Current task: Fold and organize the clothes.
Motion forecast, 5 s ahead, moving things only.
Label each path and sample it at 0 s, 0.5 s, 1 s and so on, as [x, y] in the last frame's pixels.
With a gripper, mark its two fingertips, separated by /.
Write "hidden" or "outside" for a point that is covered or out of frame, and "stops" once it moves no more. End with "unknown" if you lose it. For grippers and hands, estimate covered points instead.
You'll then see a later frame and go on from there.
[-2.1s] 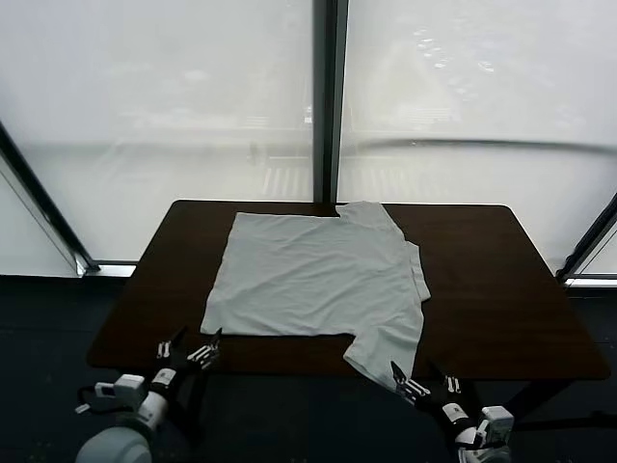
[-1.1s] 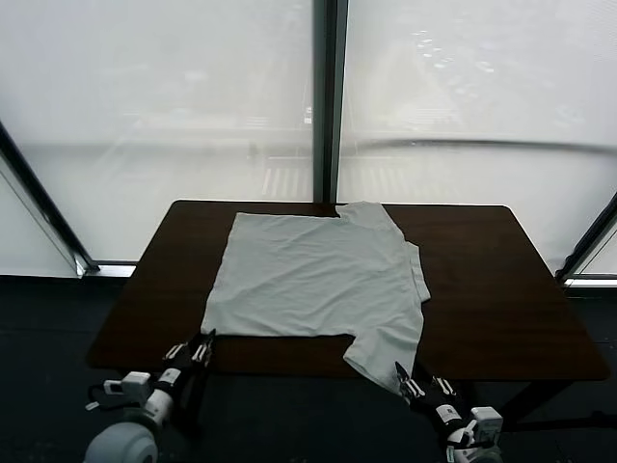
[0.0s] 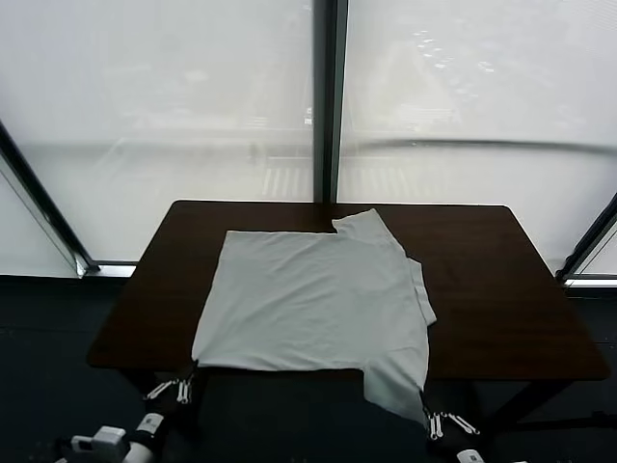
white T-shirt with red print: [321, 308] [321, 310] [320, 290] [320, 278] [320, 277] [319, 276] [319, 276] [319, 276] [320, 279] [320, 283] [320, 296]
left gripper: [196, 362]/[198, 362] [198, 363]/[200, 363] [204, 316]/[207, 316] [206, 288]/[212, 288] [199, 287]/[214, 288] [193, 286]/[216, 288] [191, 293]/[220, 294] [196, 310]/[228, 311] [198, 317]/[219, 317] [200, 320]/[206, 321] [198, 334]/[201, 334]
right gripper: [420, 391]/[422, 391] [419, 378]/[422, 378] [420, 317]/[423, 317] [417, 280]/[423, 280] [408, 281]/[424, 279] [400, 282]/[425, 279] [394, 291]/[426, 287] [393, 312]/[427, 307] [402, 319]/[424, 315] [413, 322]/[419, 321] [421, 338]/[423, 338]

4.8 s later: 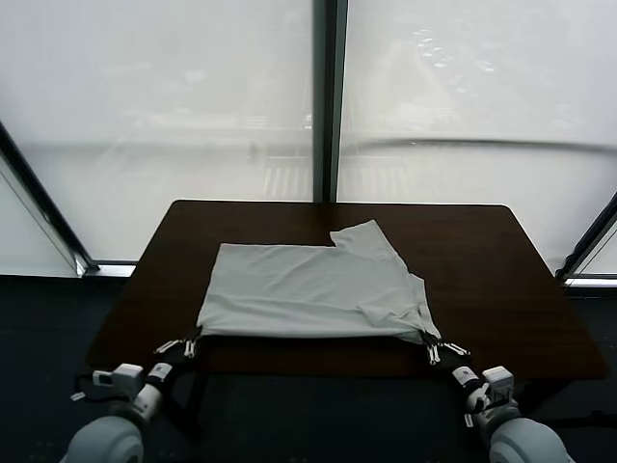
white T-shirt with red print: [320, 290] [321, 305] [318, 309] stops
left gripper: [200, 327]/[202, 327] [196, 344]/[199, 344] [156, 365]/[194, 367] [182, 297]/[215, 297] [205, 255]/[234, 255] [208, 249]/[236, 249] [210, 255]/[229, 255] [212, 257]/[228, 256] [211, 253]/[221, 253] [210, 250]/[214, 250] [206, 253]/[209, 254]
right gripper: [419, 330]/[422, 330] [422, 349]/[425, 349] [410, 352]/[448, 342] [413, 281]/[443, 272] [393, 248]/[420, 242] [378, 242]/[405, 239] [378, 244]/[394, 244] [380, 246]/[391, 245] [384, 242]/[391, 241] [389, 237]/[391, 237] [395, 239]/[397, 239]

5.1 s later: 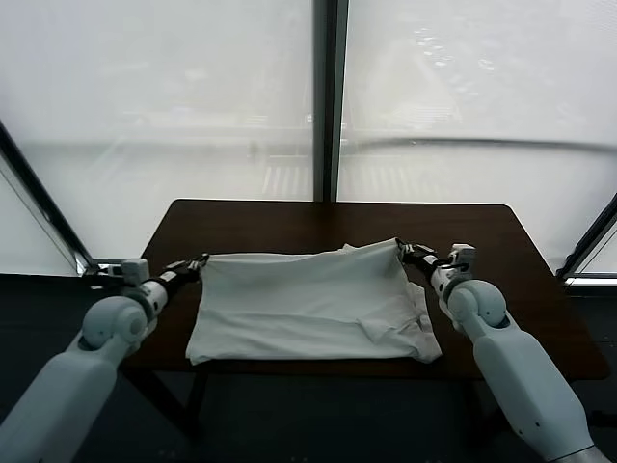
white T-shirt with red print: [314, 308] [315, 313] [316, 324] [317, 325] [317, 325] [317, 325] [317, 325] [316, 324] [315, 324] [313, 320] [311, 317]
left gripper: [205, 254]/[208, 255] [203, 264]/[206, 265] [200, 288]/[202, 290] [198, 321]/[201, 322] [175, 340]/[205, 339] [172, 315]/[204, 313] [189, 300]/[218, 300] [199, 294]/[220, 295] [206, 293]/[214, 294] [208, 287]/[211, 288] [203, 288]/[210, 287]
right gripper: [396, 239]/[398, 239] [409, 253]/[412, 253] [416, 290]/[419, 289] [414, 312]/[416, 311] [407, 297]/[426, 291] [398, 285]/[431, 278] [395, 282]/[421, 278] [397, 281]/[414, 280] [403, 282]/[410, 281] [402, 281]/[407, 280] [401, 275]/[417, 270]

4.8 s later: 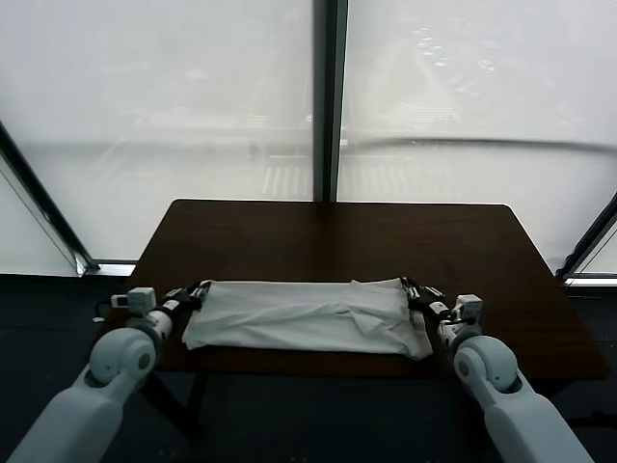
white T-shirt with red print: [311, 316] [311, 317] [310, 317] [310, 317] [310, 317] [310, 317] [307, 317] [269, 317] [200, 318] [207, 319] [237, 318]
left gripper: [207, 282]/[210, 283] [198, 299]/[209, 293] [193, 310]/[204, 304] [196, 322]/[208, 314] [200, 324]/[214, 316] [207, 322]/[217, 316] [205, 319]/[211, 315] [167, 315]/[169, 313] [94, 314]/[97, 313] [125, 304]/[128, 303] [204, 295]/[207, 296]
right gripper: [400, 279]/[407, 278] [403, 270]/[433, 259] [436, 288]/[475, 270] [444, 294]/[486, 275] [444, 295]/[485, 276] [440, 295]/[482, 276] [436, 296]/[478, 277] [428, 292]/[469, 274] [419, 281]/[460, 265] [424, 278]/[466, 261] [422, 287]/[464, 271]

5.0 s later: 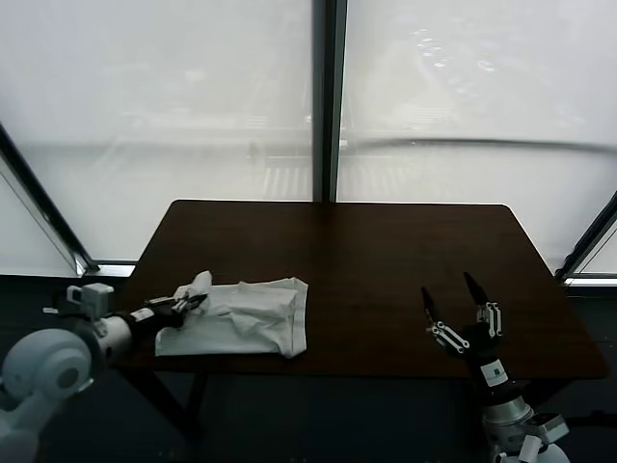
left gripper: [204, 295]/[207, 296] [237, 298]/[240, 299] [259, 299]/[262, 300] [272, 307]/[275, 308] [269, 306]/[278, 309] [257, 296]/[274, 303] [245, 286]/[271, 296] [217, 289]/[241, 294] [193, 306]/[207, 303] [195, 319]/[207, 313] [206, 320]/[219, 313]
right gripper: [422, 287]/[464, 271] [426, 293]/[469, 279] [426, 295]/[469, 283] [427, 295]/[471, 284] [419, 296]/[461, 283] [401, 295]/[442, 281] [384, 294]/[423, 280] [365, 299]/[401, 278] [378, 310]/[413, 285] [406, 315]/[445, 292] [411, 317]/[451, 294]

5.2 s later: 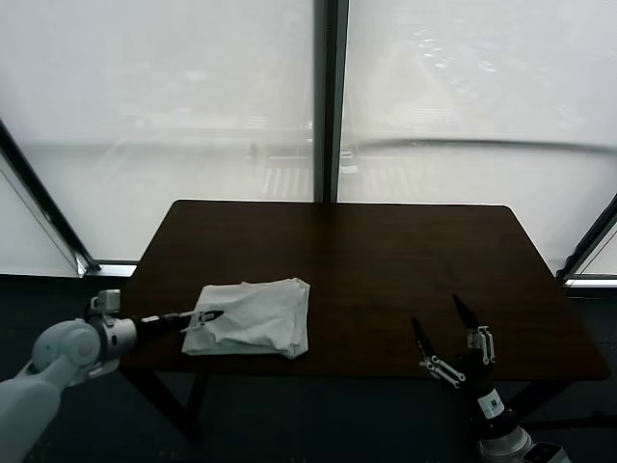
white T-shirt with red print: [249, 318] [248, 316] [199, 303] [210, 299] [256, 306] [293, 314] [308, 317] [309, 317] [315, 315] [334, 311] [341, 310]
left gripper: [212, 319]/[225, 312] [212, 309]/[217, 306] [170, 287]/[173, 285] [207, 286]/[210, 286] [262, 292]/[273, 294] [288, 291]/[313, 296] [285, 289]/[314, 294] [261, 286]/[289, 290] [240, 285]/[267, 287] [231, 286]/[260, 288] [229, 287]/[258, 289]
right gripper: [413, 317]/[453, 294] [410, 313]/[451, 292] [410, 301]/[451, 283] [403, 297]/[444, 283] [389, 302]/[429, 292] [372, 308]/[410, 302] [364, 314]/[393, 311] [361, 320]/[375, 319] [363, 322]/[366, 322] [383, 309]/[389, 308] [389, 297]/[406, 294]

